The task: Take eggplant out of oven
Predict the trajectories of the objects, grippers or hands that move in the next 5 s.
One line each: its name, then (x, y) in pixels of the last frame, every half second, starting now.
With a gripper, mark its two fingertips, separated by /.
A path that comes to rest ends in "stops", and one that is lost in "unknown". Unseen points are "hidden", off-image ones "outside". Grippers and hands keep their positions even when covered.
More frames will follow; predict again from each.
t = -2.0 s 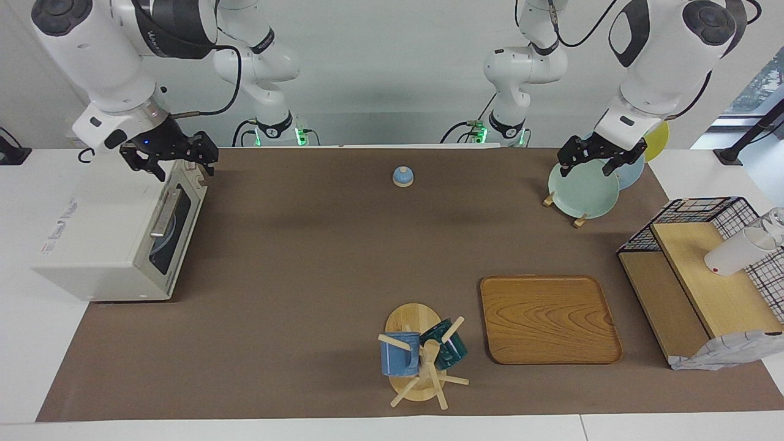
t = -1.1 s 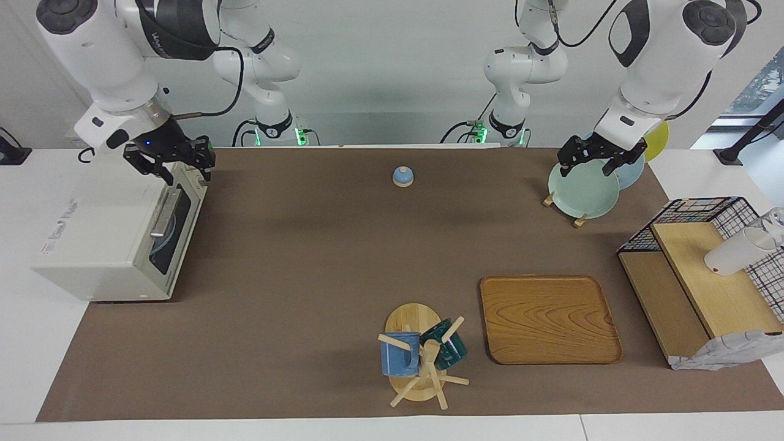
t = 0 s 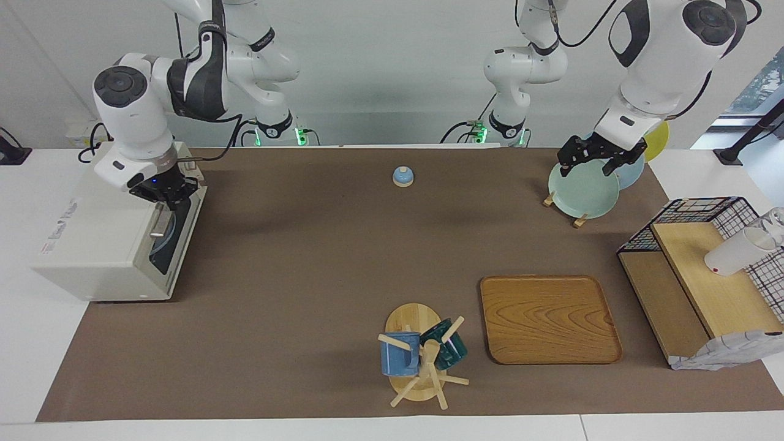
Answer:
oven door: (175, 230) (177, 229) (205, 237) (212, 245) stops
light blue plate: (164, 229) (164, 229) (164, 229) (167, 230) (173, 232) (175, 233) (177, 234) (219, 232) (302, 228) (385, 231) (399, 235)
dark purple eggplant: hidden hidden (159, 232) (166, 230) (174, 230) (178, 231) (189, 231) (216, 234) (288, 233) (371, 233) (392, 235)
robot's right gripper: (173, 207)/(173, 207) (178, 211)/(179, 211) (232, 239)/(232, 239) (245, 252)/(246, 252) (258, 251)/(258, 251) (209, 227)/(235, 225) (217, 233)/(227, 232) (241, 226)/(242, 226) (349, 209)/(350, 209) (423, 225)/(424, 225) (427, 229)/(438, 229)

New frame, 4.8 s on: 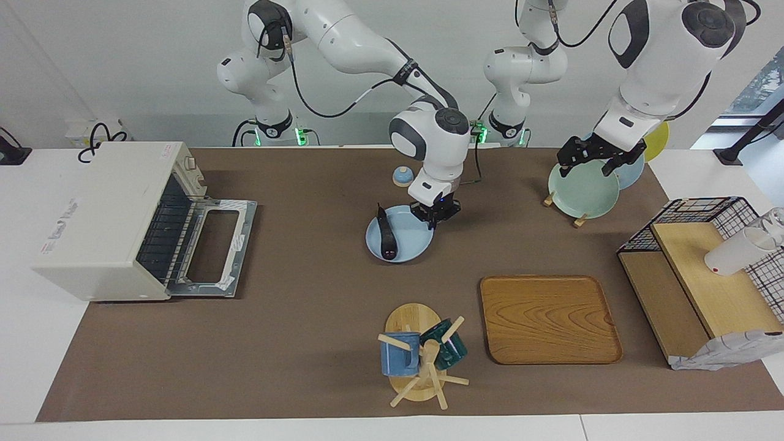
oven door: (214, 247) (214, 247) (214, 247) (214, 247) (214, 247) (207, 240) (190, 232) (177, 229) stops
dark purple eggplant: (386, 235) (404, 235) (390, 236) (390, 236) (391, 237) (391, 238) (420, 246) (487, 265) (550, 298) (552, 322) (550, 321)
robot's left gripper: (566, 174)/(605, 172) (569, 174)/(608, 172) (527, 186)/(565, 182) (420, 217)/(454, 212) (375, 230)/(406, 228) (374, 236)/(401, 234) (390, 241)/(400, 241) (480, 257)/(491, 256) (552, 299)/(562, 297) (544, 315)/(555, 314) (541, 313)/(563, 312)
robot's right gripper: (431, 229)/(433, 229) (400, 230)/(414, 229) (305, 232)/(306, 232) (259, 249)/(260, 249) (251, 249)/(252, 249) (245, 242)/(245, 242) (196, 220)/(196, 220) (177, 192)/(180, 192) (176, 180)/(207, 176) (165, 180)/(209, 175) (169, 179)/(213, 175)

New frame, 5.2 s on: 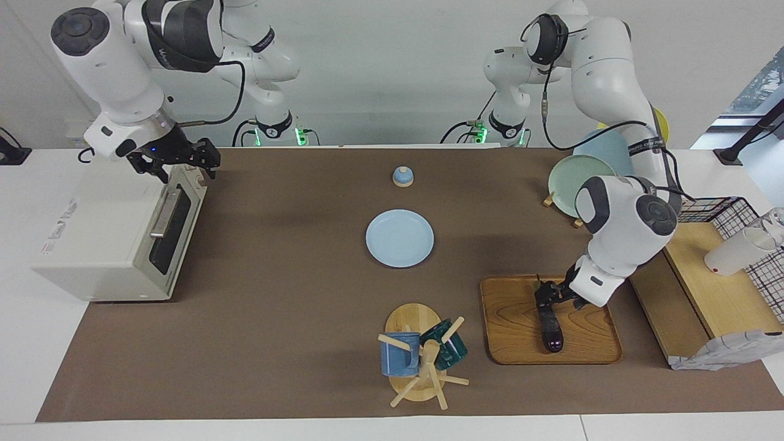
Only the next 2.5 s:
robot's left gripper: (544, 308)/(578, 306) (576, 245)/(614, 243) (575, 184)/(614, 182) (561, 174)/(599, 172) (567, 161)/(606, 159) (571, 161)/(610, 158)

